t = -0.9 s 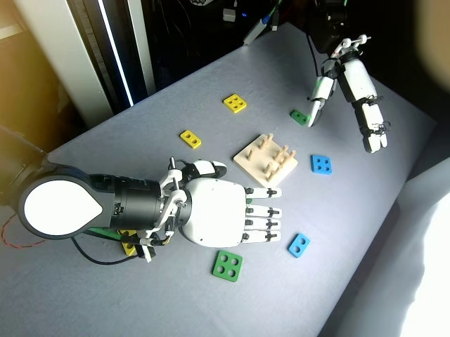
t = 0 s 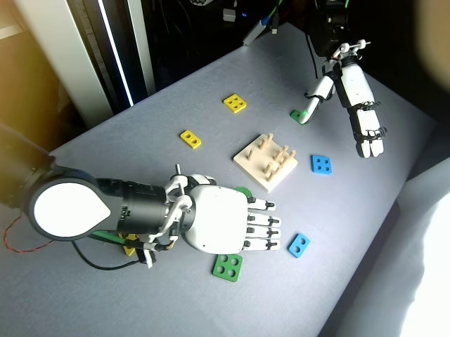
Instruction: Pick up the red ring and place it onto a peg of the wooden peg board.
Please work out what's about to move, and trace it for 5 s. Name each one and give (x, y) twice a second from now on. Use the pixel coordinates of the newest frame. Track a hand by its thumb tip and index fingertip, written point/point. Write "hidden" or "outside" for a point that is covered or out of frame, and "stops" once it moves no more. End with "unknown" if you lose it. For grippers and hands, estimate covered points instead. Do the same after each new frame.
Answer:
left robot hand: (222, 189)/(274, 206) (227, 196)/(276, 210) (231, 200)/(274, 210) (232, 199)/(268, 206) (233, 199)/(262, 203) (235, 198)/(256, 199) (236, 197)/(256, 199) (240, 185)/(261, 184) (247, 155)/(269, 151) (252, 133)/(272, 128) (255, 126)/(273, 120)
right robot hand: (302, 122)/(364, 155) (302, 123)/(365, 156) (302, 123)/(366, 157) (303, 124)/(367, 157) (304, 124)/(368, 157) (304, 124)/(368, 157) (304, 124)/(368, 157) (306, 125)/(368, 157) (308, 126)/(369, 156) stops

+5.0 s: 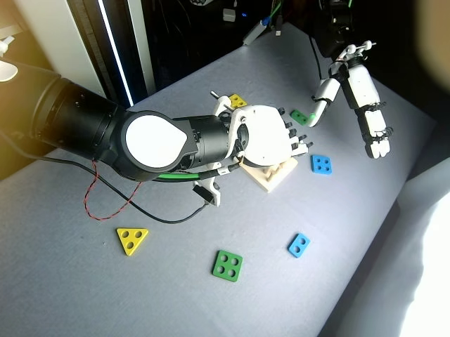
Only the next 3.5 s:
left robot hand: (255, 126)/(273, 120) (254, 130)/(272, 125) (255, 133)/(273, 128) (257, 136)/(275, 131) (256, 139)/(275, 135) (254, 143)/(278, 139) (249, 145)/(283, 144) (245, 147)/(289, 150)
right robot hand: (309, 126)/(373, 157) (310, 126)/(372, 158) (310, 126)/(373, 158) (310, 126)/(373, 159) (310, 126)/(374, 159) (311, 125)/(375, 157) (314, 123)/(379, 153) (317, 121)/(382, 150)

